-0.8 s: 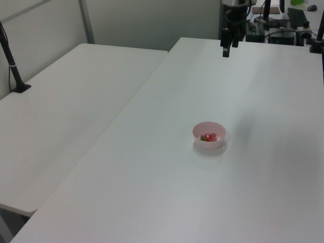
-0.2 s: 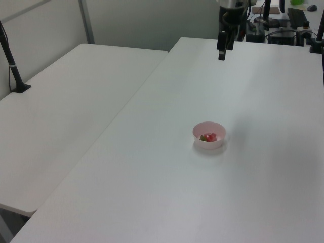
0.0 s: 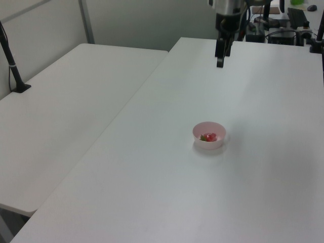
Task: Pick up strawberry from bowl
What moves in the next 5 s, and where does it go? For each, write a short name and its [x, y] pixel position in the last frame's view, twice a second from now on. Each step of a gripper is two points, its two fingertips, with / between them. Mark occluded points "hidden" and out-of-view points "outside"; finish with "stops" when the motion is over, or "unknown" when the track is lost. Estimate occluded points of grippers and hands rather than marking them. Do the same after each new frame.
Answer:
red strawberry: [209, 138] [209, 138] [209, 138] [208, 137] [210, 138] [210, 131] [210, 126] [209, 132] [210, 138] stops
gripper: [227, 57]/[220, 67] [216, 93]/[211, 107] [210, 119]/[206, 134] [210, 127]/[207, 143] [210, 132]/[208, 142] [208, 129]/[207, 137] [209, 122]/[207, 129] [209, 120]/[208, 130] [212, 116]/[209, 132] [214, 124]/[213, 140] [213, 129]/[211, 144]

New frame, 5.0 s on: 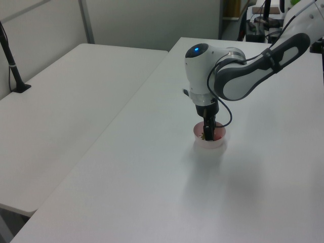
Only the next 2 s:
red strawberry: [212, 137] [212, 137] [213, 132] [220, 108] [233, 96]
gripper: [213, 128]/[212, 144] [210, 136]/[210, 145] [209, 132]/[208, 140] [217, 109]/[217, 117] [230, 96]/[231, 103]

